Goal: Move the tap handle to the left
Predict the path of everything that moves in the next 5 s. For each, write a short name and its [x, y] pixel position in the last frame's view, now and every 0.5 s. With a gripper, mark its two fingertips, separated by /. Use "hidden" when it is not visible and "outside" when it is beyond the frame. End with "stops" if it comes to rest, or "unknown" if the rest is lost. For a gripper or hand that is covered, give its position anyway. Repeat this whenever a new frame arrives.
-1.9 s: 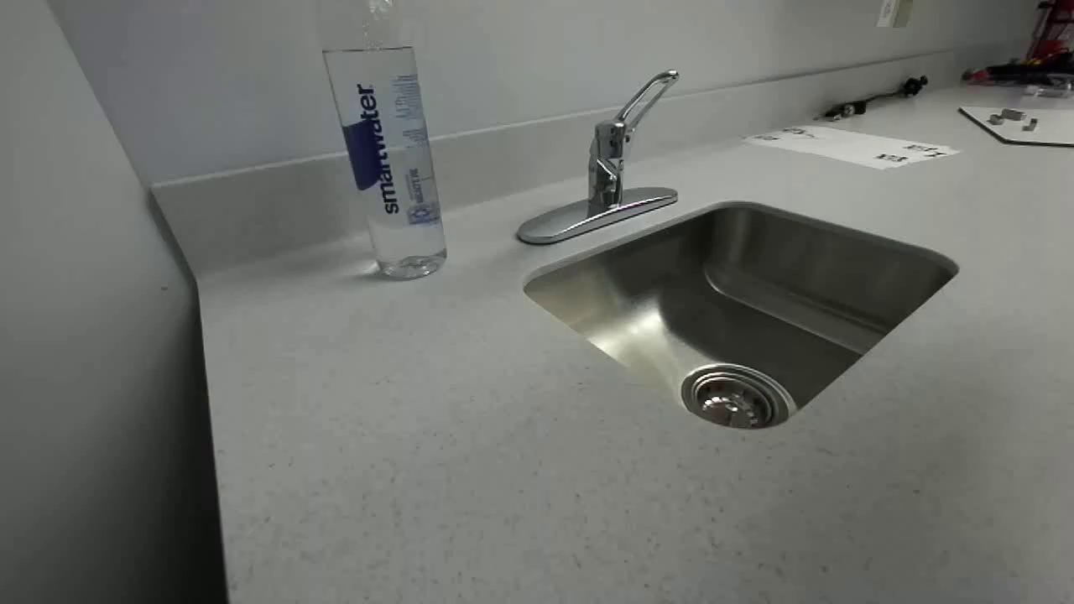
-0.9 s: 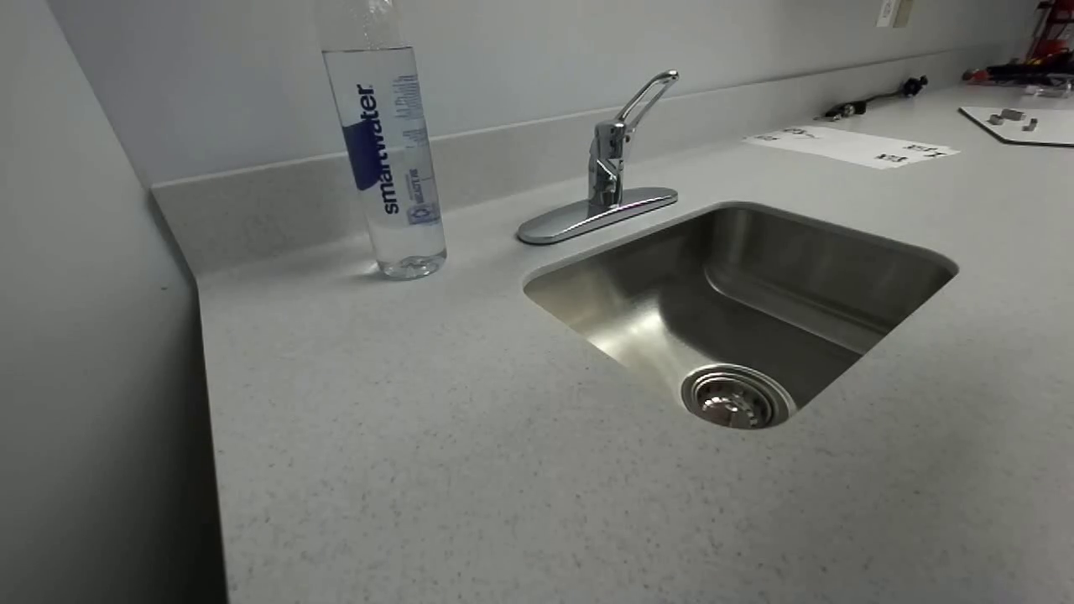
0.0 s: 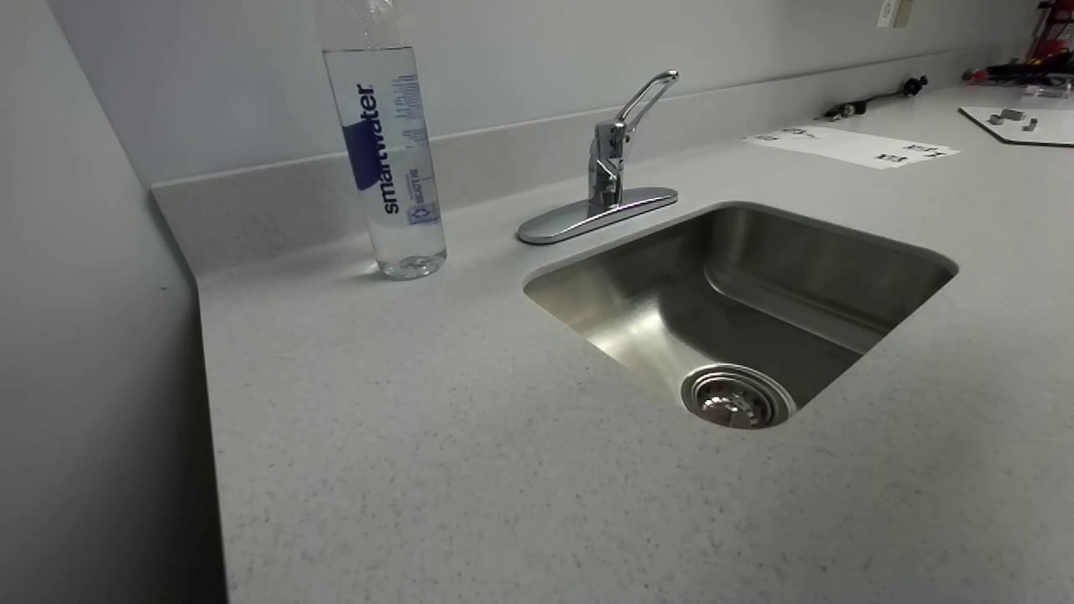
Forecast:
black robot gripper: outside outside outside outside [978, 72]/[1000, 69] [929, 50]/[950, 56] [897, 37]/[917, 50] [876, 51]/[901, 58] [799, 69]/[844, 69] [723, 44]/[779, 48] [671, 22]/[735, 37]

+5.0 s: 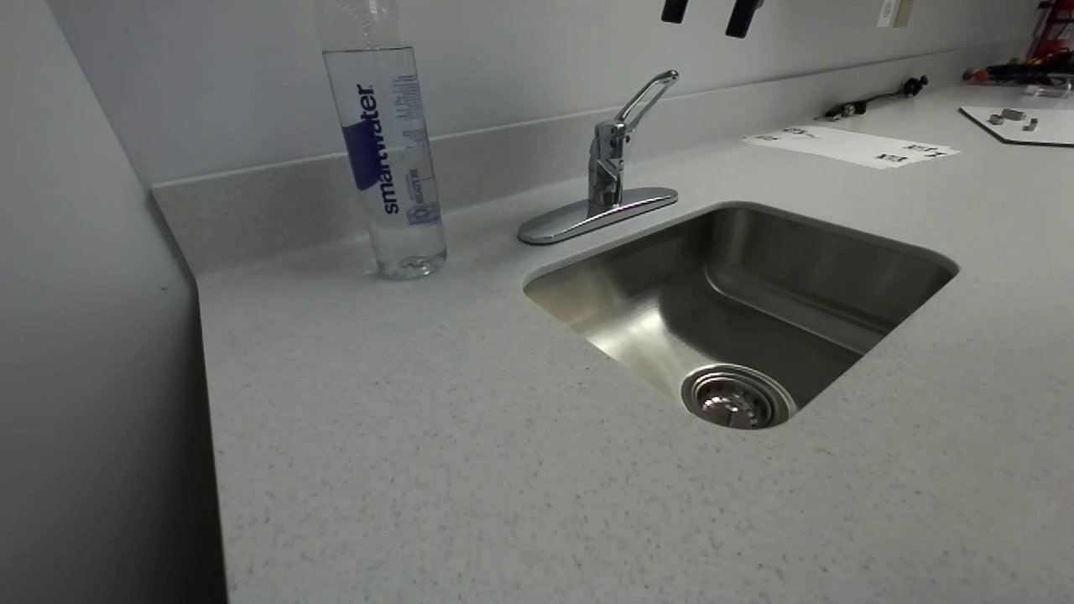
chrome tap handle: [639, 107] [639, 107] [639, 107] [639, 107] [636, 107] [622, 108] [614, 109] stops
black robot gripper: [671, 22]/[735, 37] [629, 46]/[698, 60] [603, 45]/[675, 63] [597, 69]/[669, 82] [590, 86]/[662, 98] [570, 78]/[647, 94] [561, 71]/[639, 89] [563, 60]/[641, 79] [608, 33]/[685, 46] [654, 5]/[728, 13] outside

